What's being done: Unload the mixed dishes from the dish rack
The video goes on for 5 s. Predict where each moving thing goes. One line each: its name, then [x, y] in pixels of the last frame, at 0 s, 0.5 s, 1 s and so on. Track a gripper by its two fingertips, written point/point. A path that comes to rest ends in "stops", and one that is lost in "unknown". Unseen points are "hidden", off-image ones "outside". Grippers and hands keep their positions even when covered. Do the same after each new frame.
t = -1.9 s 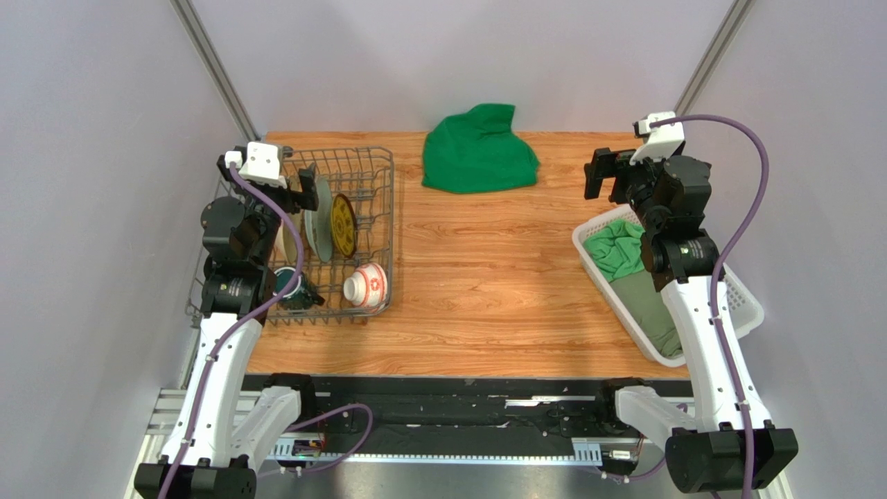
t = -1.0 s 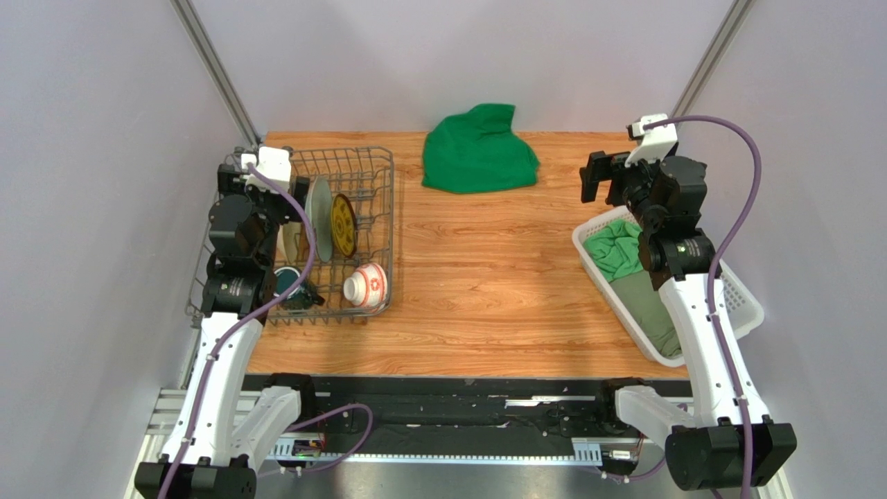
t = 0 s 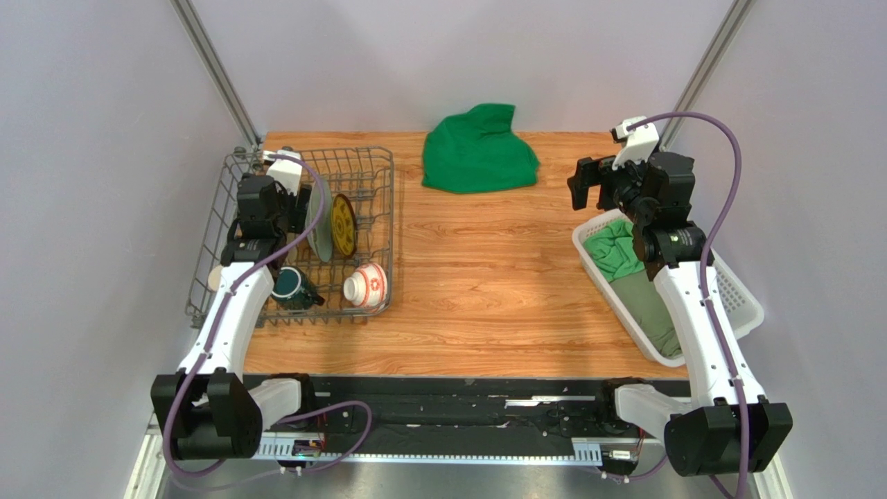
cream plate with bird pattern: [291, 223] [291, 223] [291, 223] [291, 223] [291, 223] [291, 222] [289, 217] [281, 206] [275, 183] [311, 170] [368, 199]
robot's left gripper: [255, 202]/[290, 208] [258, 214]/[289, 218] [266, 217]/[286, 220] [272, 217]/[280, 218] [271, 218]/[278, 219] [268, 219]/[276, 220] [263, 213]/[270, 213] [257, 204]/[264, 204] [236, 171]/[244, 171] [276, 166]/[283, 168] [335, 189]/[340, 192]
robot's right gripper: [569, 180]/[613, 170] [568, 182]/[611, 171] [567, 183]/[609, 172] [567, 184]/[609, 173] [565, 185]/[607, 173] [563, 186]/[604, 174] [562, 187]/[603, 174] [562, 186]/[602, 174] [561, 186]/[602, 173] [547, 191]/[583, 176] [513, 190]/[537, 175]

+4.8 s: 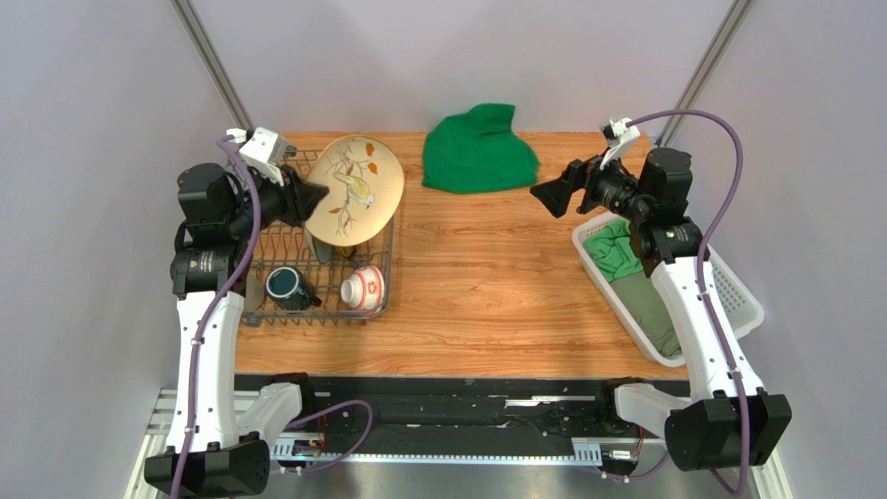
cream plate with bird pattern: [353, 190] [386, 210] [402, 217] [406, 225] [407, 229] [418, 225] [455, 201] [469, 220] [467, 229] stops
robot's left gripper: [320, 183]/[326, 186] [357, 199]/[362, 203] [375, 204]/[379, 208] [382, 210]/[385, 214] [383, 212]/[387, 217] [374, 199]/[388, 215] [361, 189]/[382, 210] [356, 188]/[379, 208] stops
robot's right gripper: [531, 188]/[560, 174] [481, 208]/[500, 193] [446, 215]/[461, 193] [425, 221]/[433, 202] [422, 226]/[423, 220] [435, 221]/[436, 216] [472, 200]/[475, 197] [483, 221]/[486, 221] [480, 230]/[483, 231] stops

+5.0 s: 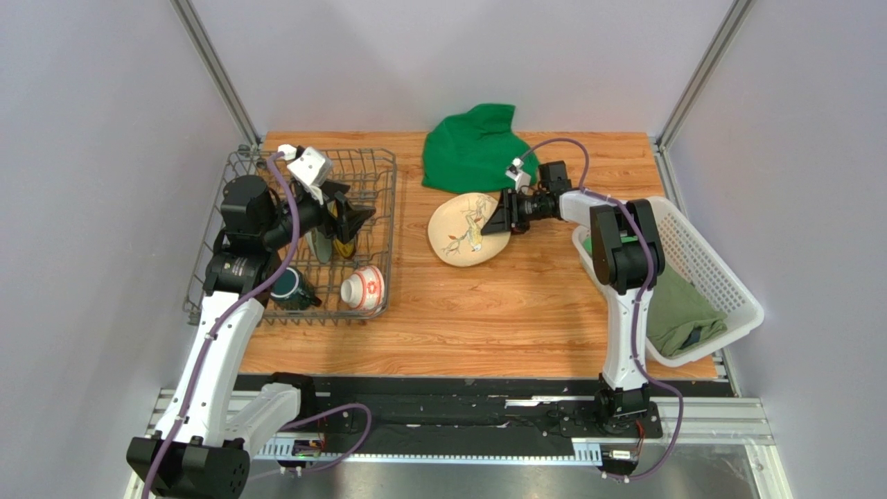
pale green flower plate: [320, 222] [320, 222] [320, 222] [320, 222] [320, 222] [320, 222] [320, 222] [320, 222] [319, 223] [317, 221] [309, 207]
robot's left gripper: [351, 187]/[376, 208] [350, 188]/[375, 209] [327, 181]/[357, 198] [294, 186]/[328, 195] [291, 190]/[323, 199] [296, 195]/[325, 202] [303, 198]/[319, 201] [309, 198]/[314, 199] [309, 199]/[314, 200] [305, 200]/[309, 201] [293, 184]/[298, 185]
robot's right gripper: [482, 231]/[489, 233] [486, 228]/[498, 230] [497, 226]/[514, 227] [509, 206]/[531, 204] [515, 208]/[538, 204] [521, 208]/[546, 202] [526, 209]/[551, 202] stops

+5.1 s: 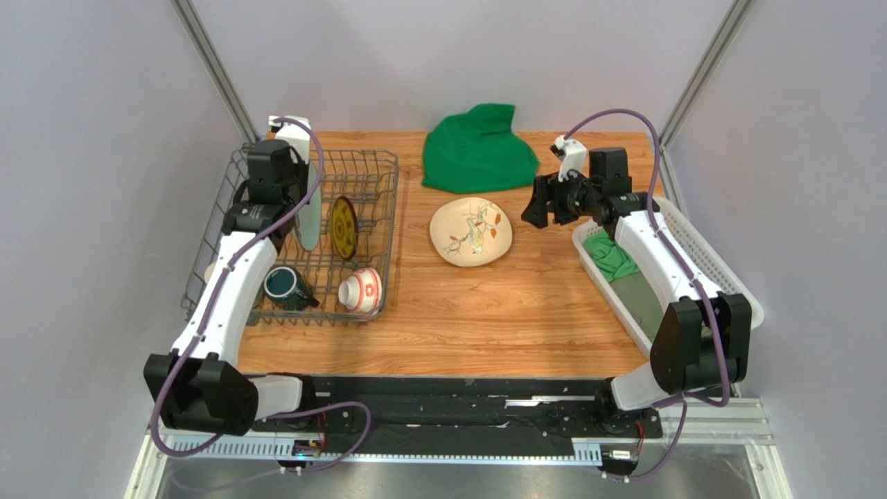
pale green flower plate: [308, 205] [322, 190] [369, 207] [391, 219] [396, 222] [400, 224] [428, 216] [473, 203] [487, 211] [485, 220] [481, 222]
robot's left gripper: [288, 179]/[293, 179] [293, 159]/[299, 160] [358, 176]/[362, 178] [374, 186]/[377, 189] [380, 190]/[382, 193] [385, 190]/[387, 193] [370, 177]/[389, 202] [339, 186]/[369, 212] [332, 202]/[364, 226] stops
robot's right gripper: [523, 216]/[546, 209] [505, 196]/[521, 186] [471, 189]/[482, 174] [439, 207]/[448, 189] [420, 220]/[424, 204] [415, 224]/[415, 220] [444, 217]/[445, 214] [505, 204]/[508, 204] [504, 218]/[507, 218] [497, 225]/[500, 225] [494, 224]/[497, 224]

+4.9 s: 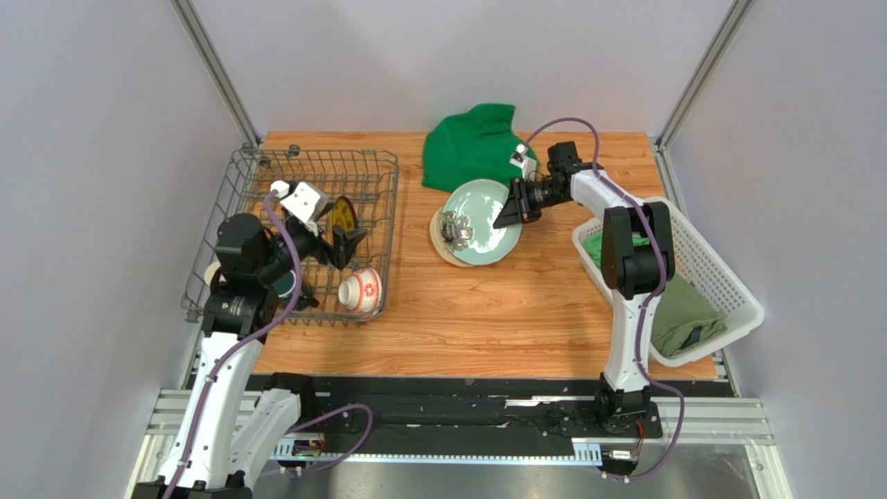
robot's left gripper: [335, 204]/[366, 229] [336, 202]/[367, 226] [336, 202]/[367, 227] [336, 204]/[367, 229] [332, 202]/[364, 227] [324, 200]/[357, 221] [313, 200]/[347, 218] [301, 202]/[335, 216] [304, 210]/[337, 223] [318, 215]/[345, 225] [330, 221]/[341, 225]
robot's right gripper: [495, 226]/[497, 226] [493, 224]/[497, 225] [495, 226]/[503, 226] [497, 227]/[509, 226] [506, 225]/[520, 222] [509, 223]/[524, 220] [501, 226]/[516, 222] [513, 215]/[533, 206] [518, 216]/[543, 207] [523, 208]/[556, 196] [530, 201]/[566, 188]

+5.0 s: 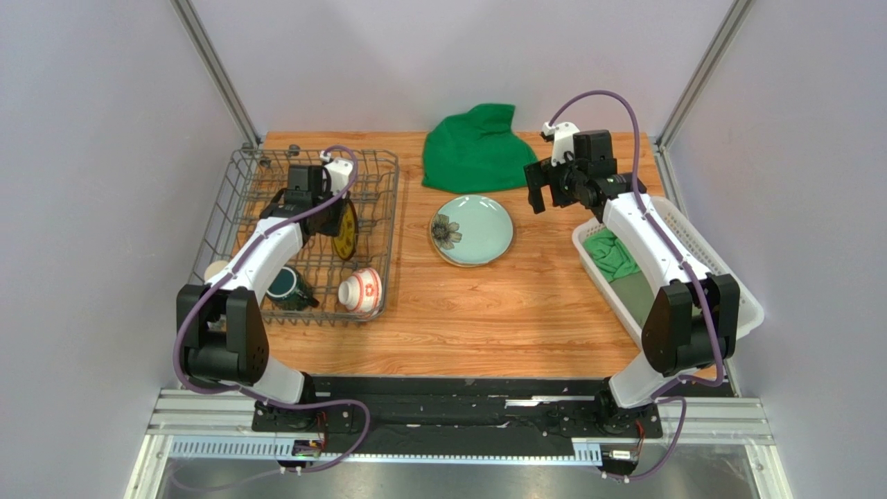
small yellow patterned plate: [344, 227] [344, 222] [351, 210] [377, 200] [424, 212] [457, 210] [462, 215] [466, 226] stops
white and orange bowl: [360, 290] [348, 299] [341, 304] stops
robot's left gripper: [331, 221]/[340, 224] [333, 208]/[337, 209] [334, 197]/[334, 197] [363, 186]/[363, 186] [412, 195]/[412, 195] [448, 193]/[448, 193] [452, 202]/[452, 202] [457, 212]/[457, 212] [456, 210]/[460, 211] [449, 212]/[458, 215] [445, 213]/[455, 218]
robot's right gripper: [530, 200]/[566, 187] [532, 202]/[567, 188] [527, 204]/[561, 190] [507, 209]/[534, 195] stops

